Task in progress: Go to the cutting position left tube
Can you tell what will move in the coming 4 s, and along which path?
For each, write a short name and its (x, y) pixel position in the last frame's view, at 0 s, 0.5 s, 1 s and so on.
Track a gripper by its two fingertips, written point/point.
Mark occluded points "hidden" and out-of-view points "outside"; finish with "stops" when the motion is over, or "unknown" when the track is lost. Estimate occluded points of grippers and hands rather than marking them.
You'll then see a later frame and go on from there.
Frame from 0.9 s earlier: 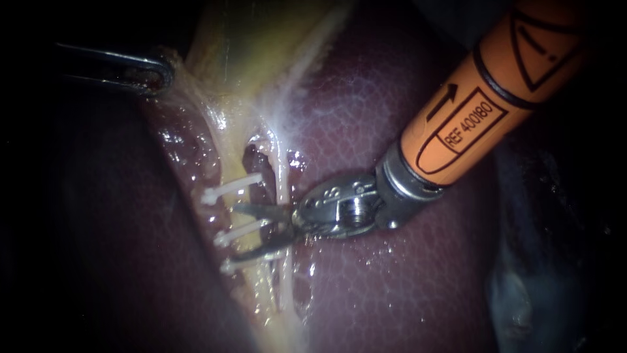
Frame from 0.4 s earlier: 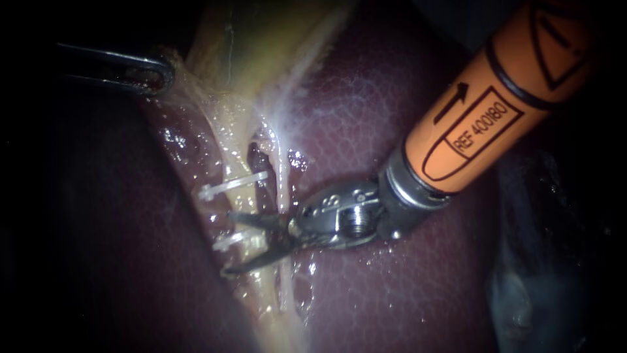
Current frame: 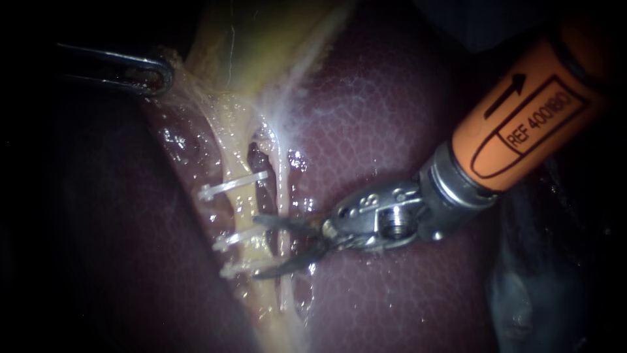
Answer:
thin pale pink tube: (284, 226) (284, 226) (274, 224) (268, 224) (274, 224) (280, 225) stops
right gripper: (254, 219)/(254, 277) (273, 193)/(273, 240) (265, 196)/(268, 235) (258, 198)/(265, 232) (261, 199)/(267, 233) (264, 200)/(269, 234) (231, 204)/(236, 240) (197, 208)/(212, 245) (176, 210)/(201, 248)

